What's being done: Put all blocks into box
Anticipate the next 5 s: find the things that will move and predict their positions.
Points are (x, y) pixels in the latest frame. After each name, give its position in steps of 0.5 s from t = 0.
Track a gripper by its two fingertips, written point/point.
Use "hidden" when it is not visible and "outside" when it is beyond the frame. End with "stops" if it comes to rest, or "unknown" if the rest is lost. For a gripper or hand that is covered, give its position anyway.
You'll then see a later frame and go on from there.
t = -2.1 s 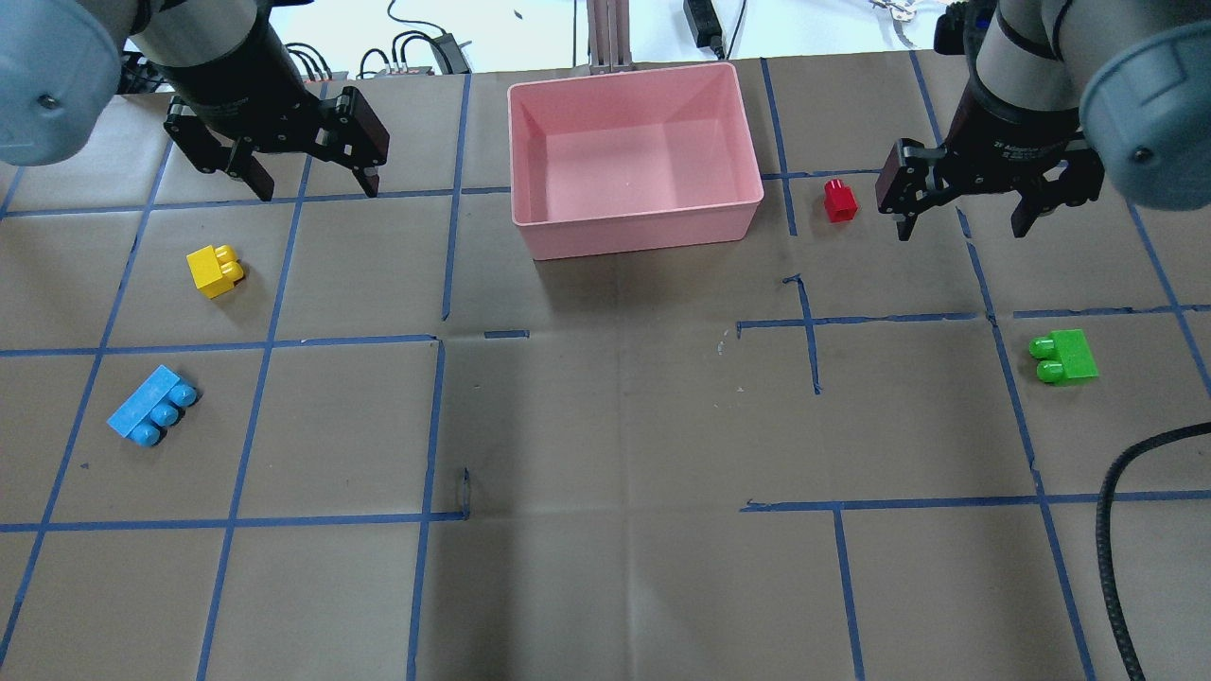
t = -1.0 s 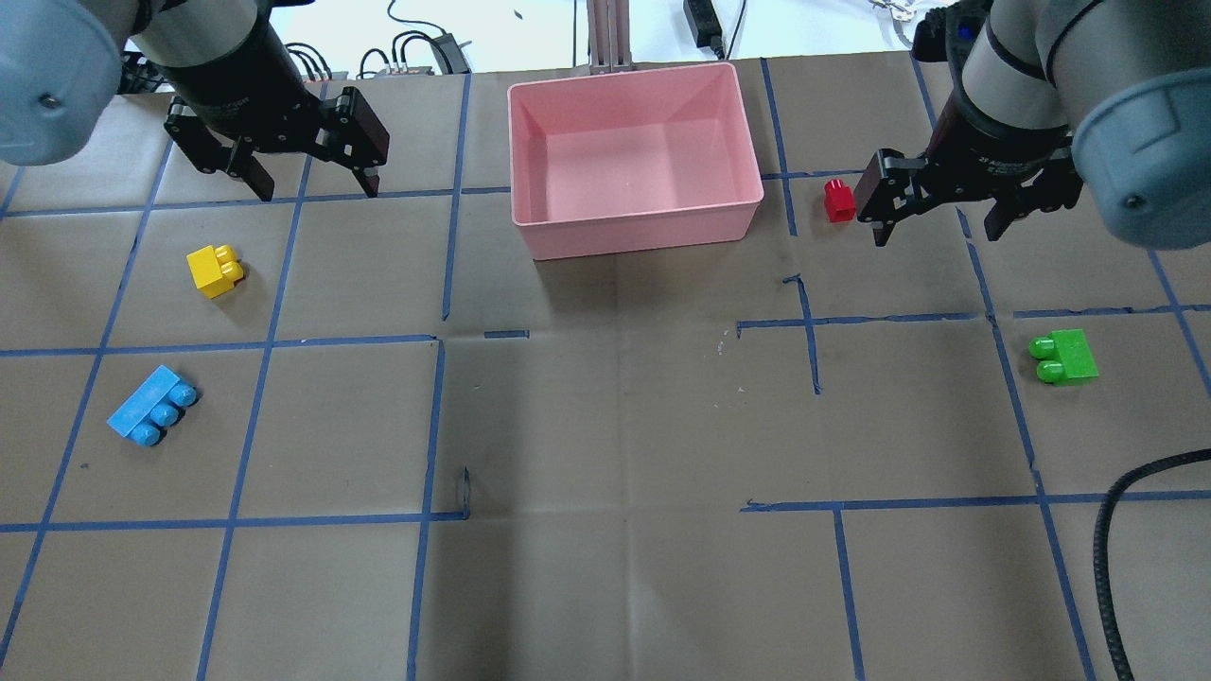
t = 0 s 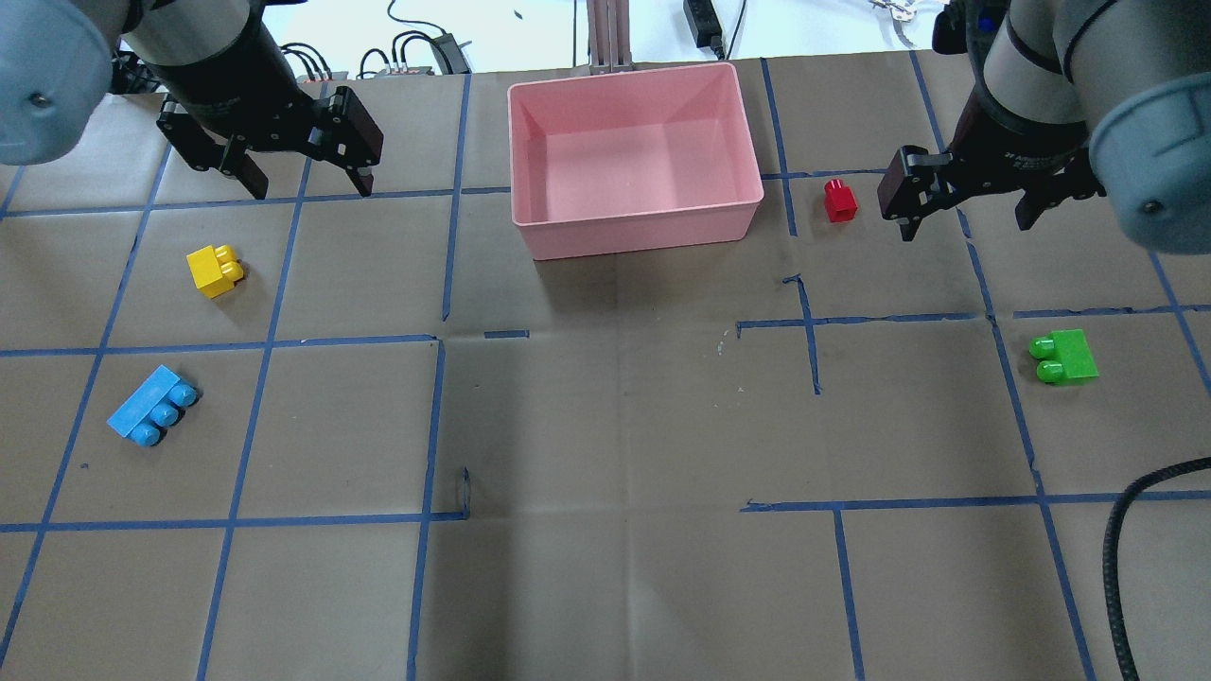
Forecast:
blue block: (151, 405) (151, 405) (151, 405) (151, 405) (151, 405) (151, 405) (151, 405) (150, 404) (144, 402) (130, 386) (121, 320)
robot's left gripper: (266, 192)/(361, 189) (137, 198)/(222, 209) outside/(52, 276) (8, 300)/(66, 326) (86, 344)/(137, 371) (126, 371)/(172, 402) (140, 383)/(183, 414) (154, 381)/(193, 409) (158, 382)/(187, 404) (148, 377)/(177, 398) (131, 302)/(164, 320)
robot's right gripper: (907, 233)/(1013, 224) (919, 250)/(1023, 238) (1049, 276)/(1158, 263) (1095, 303)/(1188, 294) (1090, 346)/(1168, 336) (1075, 352)/(1146, 344) (1062, 347)/(1132, 340) (1040, 352)/(1109, 345) (1027, 352)/(1094, 345) (1027, 357)/(1093, 349) (1036, 365)/(1081, 359)

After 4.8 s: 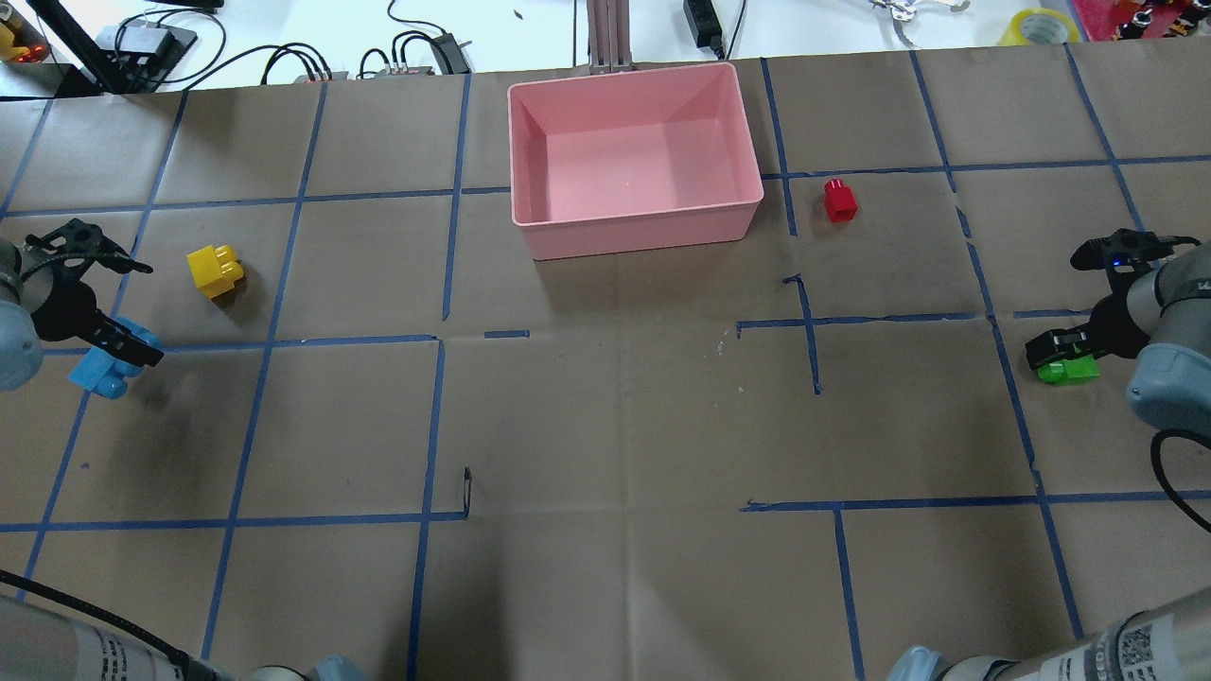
blue block: (114, 358) (169, 235) (315, 133) (485, 91) (546, 136) (598, 174) stops
green block: (1065, 356) (1082, 356) (1126, 321) (1156, 253) (1122, 183) (1071, 119) (917, 90) (764, 62) (630, 60) (621, 158) (696, 153)
robot's left gripper: (129, 336)/(161, 357) (167, 215)/(206, 226) (307, 116)/(353, 114) (482, 77)/(525, 67) (561, 115)/(601, 107) (559, 119)/(619, 107) (483, 67)/(552, 51) (361, 75)/(435, 67) (263, 145)/(339, 144) (138, 163)/(214, 158) (81, 178)/(153, 158)
robot's right gripper: (1033, 362)/(1086, 355) (1046, 368)/(1091, 362) (1090, 324)/(1139, 316) (1121, 256)/(1175, 244) (1091, 156)/(1148, 138) (1036, 125)/(1095, 110) (926, 100)/(984, 89) (722, 67)/(775, 63) (601, 60)/(650, 59) (582, 73)/(648, 71) (623, 56)/(696, 52)

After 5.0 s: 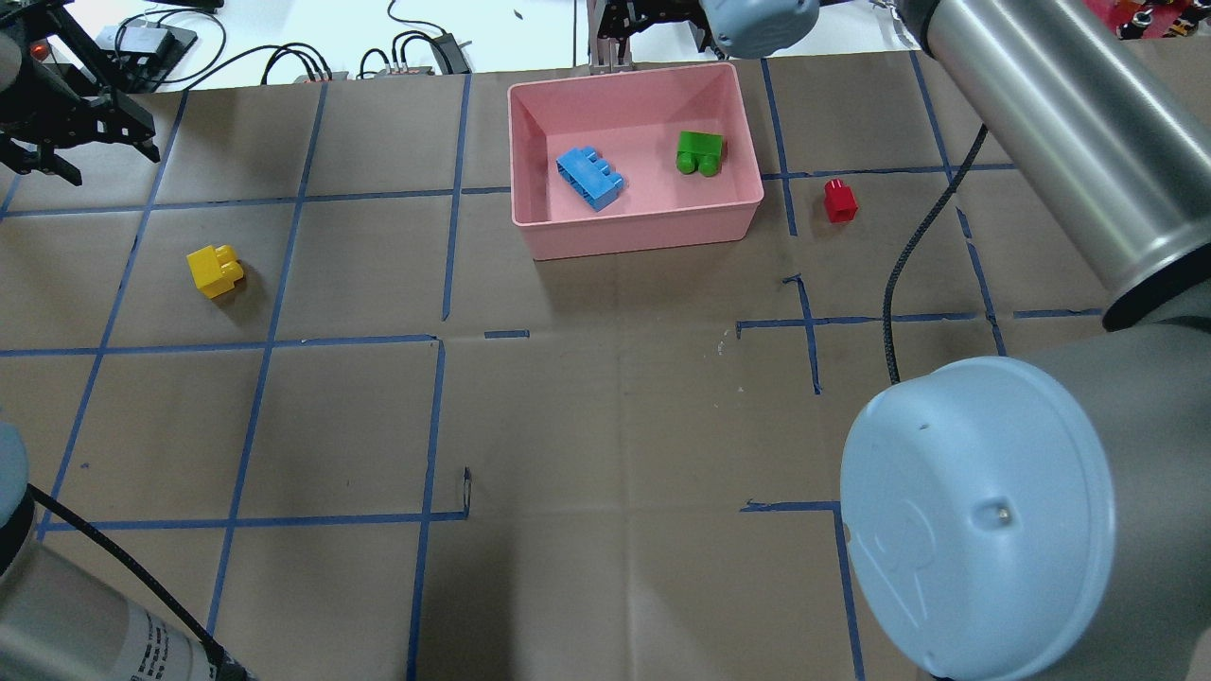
yellow block: (216, 270) (216, 270) (216, 270) (216, 270) (216, 270) (212, 266) (204, 210) (275, 118) (421, 91) (535, 115) (567, 146)
small red block: (840, 200) (840, 200) (840, 200) (840, 200) (840, 200) (840, 200) (840, 200) (848, 191) (879, 175) (924, 169) (927, 162)
robot's left gripper: (81, 180)/(153, 158) (122, 218)/(183, 182) (166, 261)/(221, 225) (189, 282)/(242, 248) (195, 288)/(245, 255) (203, 281)/(237, 259) (193, 230)/(229, 207) (250, 128)/(292, 111) (416, 96)/(460, 87) (529, 126)/(570, 121) (548, 134)/(595, 128)
robot's right gripper: (628, 56)/(702, 52) (783, 89)/(855, 78) (844, 146)/(911, 133) (822, 171)/(881, 160) (816, 193)/(871, 181) (818, 210)/(871, 200) (821, 217)/(867, 208) (837, 207)/(858, 203) (867, 189)/(890, 185) (909, 191)/(936, 186) (930, 177)/(961, 172)

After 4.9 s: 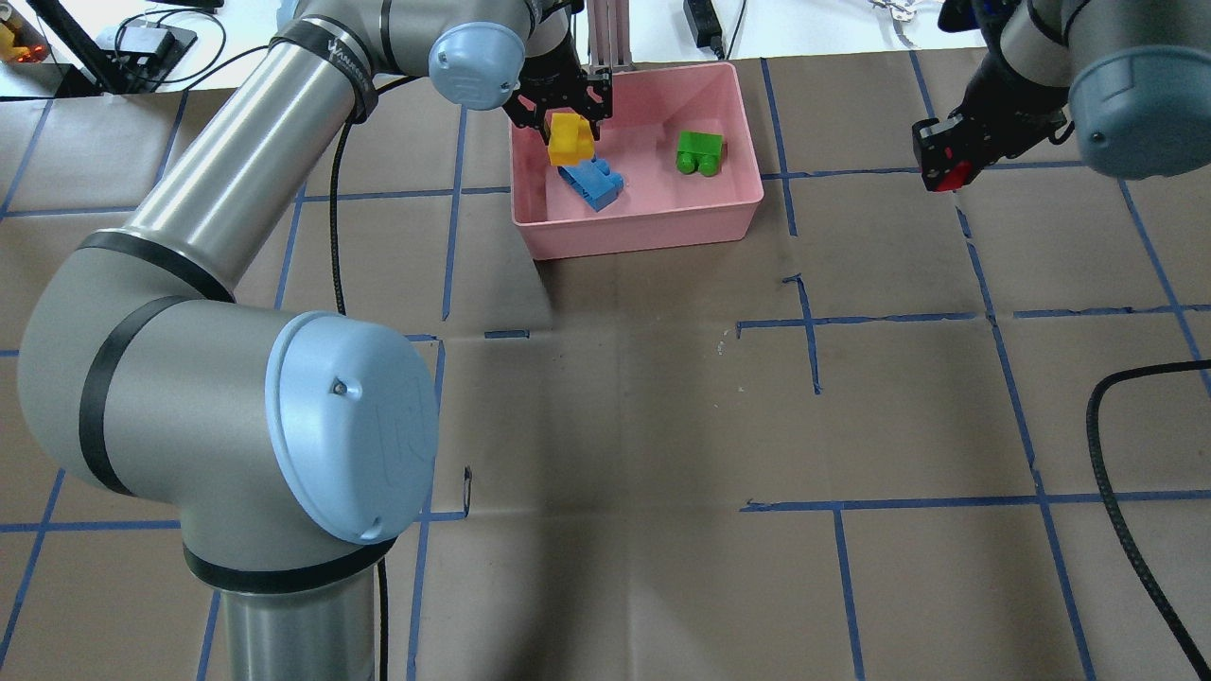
yellow block: (570, 138) (561, 165) (553, 193) stops
small red block: (952, 166) (870, 152) (788, 137) (756, 159) (728, 183) (704, 204) stops
robot's left gripper: (549, 137)/(592, 132) (519, 107)/(585, 98) (383, 84)/(458, 72) (276, 145)/(364, 140) (262, 193)/(356, 188) (273, 198)/(369, 194) stops
robot's right gripper: (928, 184)/(958, 179) (895, 170)/(926, 167) (768, 150)/(798, 152) (681, 135)/(707, 137) (666, 134)/(701, 136) (654, 127)/(722, 129) (680, 125)/(754, 124) (747, 143)/(829, 127) (798, 204)/(893, 184) (813, 279)/(914, 264) (831, 277)/(935, 267)

